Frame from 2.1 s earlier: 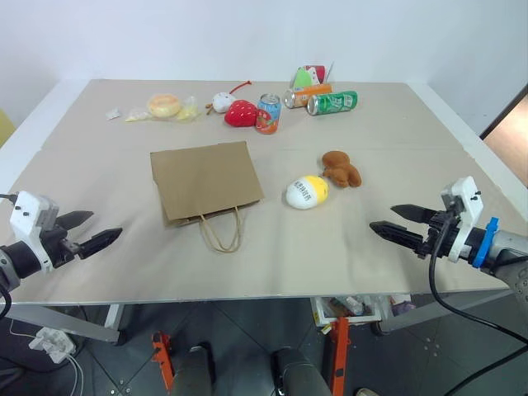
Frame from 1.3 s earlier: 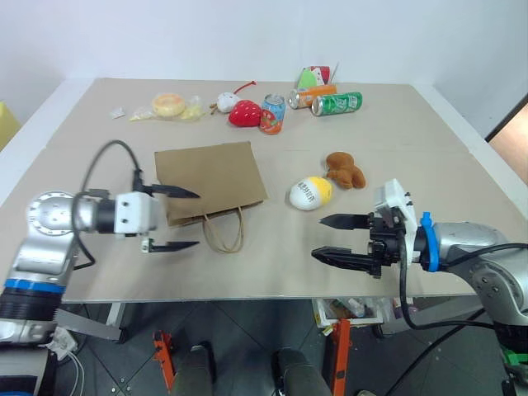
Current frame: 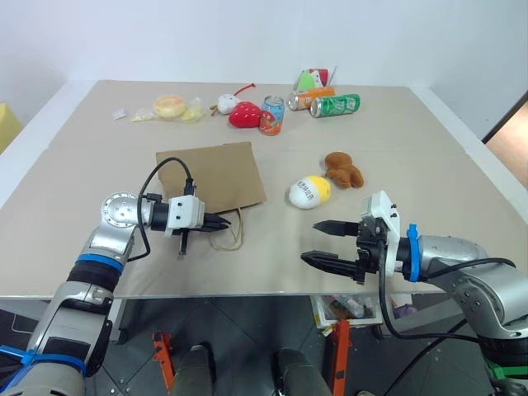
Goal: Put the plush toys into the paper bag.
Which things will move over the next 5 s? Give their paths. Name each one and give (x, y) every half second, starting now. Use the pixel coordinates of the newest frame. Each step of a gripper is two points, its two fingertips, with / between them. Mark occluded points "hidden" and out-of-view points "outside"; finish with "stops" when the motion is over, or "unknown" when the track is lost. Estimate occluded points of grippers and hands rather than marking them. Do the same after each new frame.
brown paper bag: (210, 181) (221, 187) (224, 187) (226, 187) (232, 187) (237, 188) (233, 189) (222, 192) (224, 195) stops
left gripper: (231, 223)/(229, 227) (252, 185)/(254, 190) (255, 172)/(258, 176) (257, 161)/(260, 164) (267, 143)/(271, 146) (280, 124)/(283, 127) (272, 132)/(275, 135) (255, 158)/(258, 161) stops
right gripper: (313, 226)/(300, 257) (306, 204)/(290, 232) (276, 189)/(264, 206) (243, 181)/(234, 191) (241, 186)/(231, 199) (245, 195)/(235, 210) (254, 191)/(243, 206) (295, 174)/(280, 190) (340, 158)/(319, 172) (344, 161)/(328, 173) (340, 166)/(331, 175)

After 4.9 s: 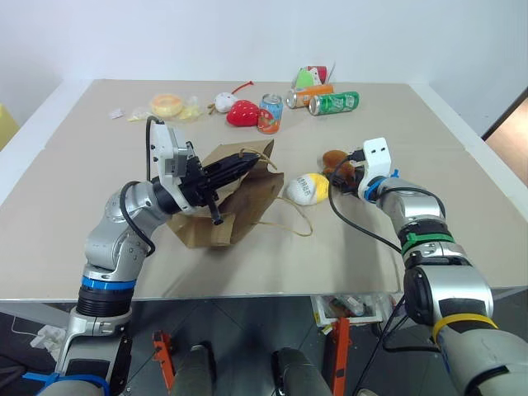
brown plush toy: (341, 168) (336, 166) (322, 116) (302, 190) (308, 198) (310, 177) (284, 193) (253, 206) (247, 209) stops
left gripper: (257, 154)/(260, 158) (250, 152)/(253, 155) (247, 156)/(250, 159) (247, 154)/(250, 157) (251, 155)/(255, 158) (256, 155)/(260, 158) (258, 154)/(261, 158) (259, 153)/(262, 158) (258, 158)/(262, 162) (257, 163)/(261, 167) (257, 167)/(261, 171)
right gripper: (341, 165)/(331, 176) (338, 168)/(333, 174) (339, 126)/(337, 133) (320, 188)/(317, 195) (325, 194)/(322, 202) (329, 175)/(325, 184) (302, 190)/(299, 197) (271, 201)/(267, 209) (292, 183)/(285, 198) (323, 159)/(313, 184) (325, 167)/(307, 186)

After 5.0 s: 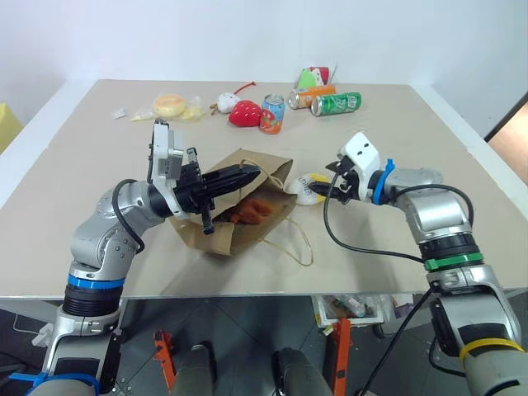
brown paper bag: (233, 201) (233, 201) (233, 201) (231, 203) (228, 201) (224, 199) (226, 201) (224, 196) stops
brown plush toy: (247, 210) (247, 210) (247, 210) (243, 211) (239, 208) (235, 204) hidden (236, 204) (239, 203) stops
white and yellow egg-shaped plush toy: (309, 189) (308, 191) (328, 165) (304, 199) (263, 206) (250, 194) (252, 207) (272, 214) (277, 200) (280, 209) (286, 218)
left gripper: (257, 167)/(261, 171) (257, 167)/(261, 171) (257, 167)/(261, 171) (257, 165)/(260, 169) (257, 165)/(260, 169) (257, 164)/(260, 168) (256, 156)/(259, 159) (244, 116)/(248, 120) (243, 112)/(246, 116) (246, 115)/(249, 118) (247, 116)/(251, 119)
right gripper: (325, 167)/(307, 186) (312, 181)/(301, 191) (335, 158)/(328, 163) (314, 186)/(306, 196) (272, 192)/(263, 202) (254, 177)/(244, 192) (255, 180)/(242, 210) (266, 187)/(253, 219) (277, 175)/(262, 205) (280, 186)/(270, 219) (283, 199)/(274, 232)

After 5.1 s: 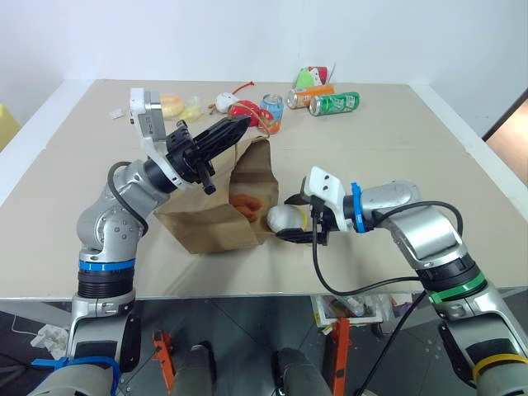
brown paper bag: (221, 198) (220, 202) (219, 205) (220, 204) (219, 206) (218, 207) (219, 206) (218, 206) (218, 206) (213, 204) (211, 202)
brown plush toy: (240, 205) (238, 209) (236, 210) (236, 209) (235, 211) (235, 213) (236, 213) (236, 213) (235, 213) (231, 211) hidden
white and yellow egg-shaped plush toy: (287, 219) (282, 222) (276, 224) (278, 225) (271, 223) (273, 233) (278, 237) (278, 238) (279, 240) (274, 195) (233, 213)
left gripper: (248, 116)/(251, 120) (251, 124)/(254, 127) (255, 132)/(258, 135) (258, 138)/(261, 141) (261, 154)/(264, 157) (258, 158)/(261, 161) (255, 158)/(258, 161) (255, 157)/(258, 160) stops
right gripper: (284, 201)/(275, 234) (284, 208)/(274, 242) (282, 210)/(272, 246) (286, 213)/(275, 246) (282, 210)/(271, 243) (285, 214)/(275, 245) (290, 196)/(279, 224) (287, 212)/(278, 229) (283, 227)/(276, 235) (284, 181)/(275, 190) (231, 199)/(224, 206)

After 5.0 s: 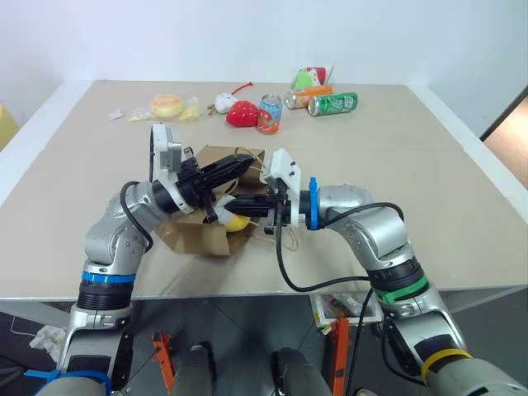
brown paper bag: (211, 202) (205, 205) (206, 204) (211, 204) (210, 204) (211, 203) (220, 195) (248, 178) (264, 186) stops
brown plush toy: hidden (224, 207) hidden (229, 209) (229, 209) (230, 207) (236, 200) hidden (270, 169) (270, 171) (273, 172)
white and yellow egg-shaped plush toy: (233, 213) (216, 222) (218, 221) (219, 221) (219, 221) (221, 220) (227, 214) hidden (268, 191) (257, 196) (258, 197)
left gripper: (251, 155)/(254, 158) (248, 153)/(252, 156) (250, 153)/(253, 157) (252, 154)/(255, 158) (248, 153)/(252, 158) (248, 154)/(252, 158) (246, 136)/(250, 140) (233, 78)/(237, 79) (219, 136)/(224, 138) (221, 141)/(235, 146) (228, 154)/(244, 162)
right gripper: (231, 199)/(224, 206) (212, 210)/(205, 222) (224, 196)/(212, 218) (273, 196)/(266, 215) (292, 226)/(289, 246) (281, 231)/(280, 246) (301, 193)/(300, 198) (319, 132)/(317, 138) (316, 127)/(314, 134) (304, 142)/(301, 158) (308, 139)/(304, 164)

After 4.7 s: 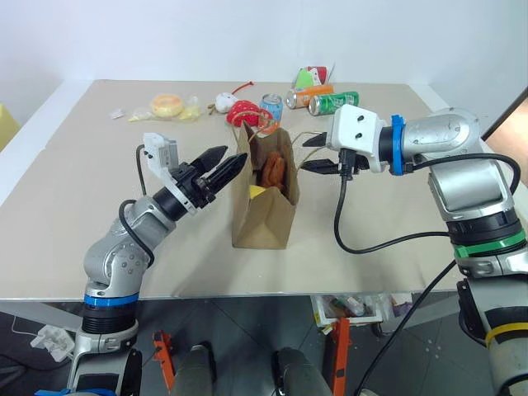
brown paper bag: (265, 188) (265, 188) (265, 188) (265, 188) (253, 187) (241, 186) (228, 176) (221, 169) stops
brown plush toy: (273, 172) (273, 172) (273, 172) (273, 172) (266, 171) (259, 171) hidden hidden hidden hidden hidden
white and yellow egg-shaped plush toy: (258, 197) (258, 197) (258, 197) (258, 197) (248, 195) (238, 194) hidden (209, 176) stops
left gripper: (228, 146)/(248, 153) (229, 160)/(241, 167) (226, 171)/(235, 177) (200, 180)/(208, 187) (188, 189)/(198, 200) (176, 198)/(187, 213) (155, 184)/(172, 202) (159, 175)/(179, 194) (163, 174)/(182, 193) (158, 169)/(177, 187) (166, 166)/(182, 181)
right gripper: (302, 144)/(299, 166) (312, 136)/(308, 163) (323, 123)/(317, 149) (384, 129)/(373, 153) (326, 168)/(319, 184) (268, 207)/(265, 215) (220, 213)/(219, 217) (238, 207)/(236, 210) (261, 207)/(260, 210) (240, 201)/(238, 206) (219, 191)/(218, 196)

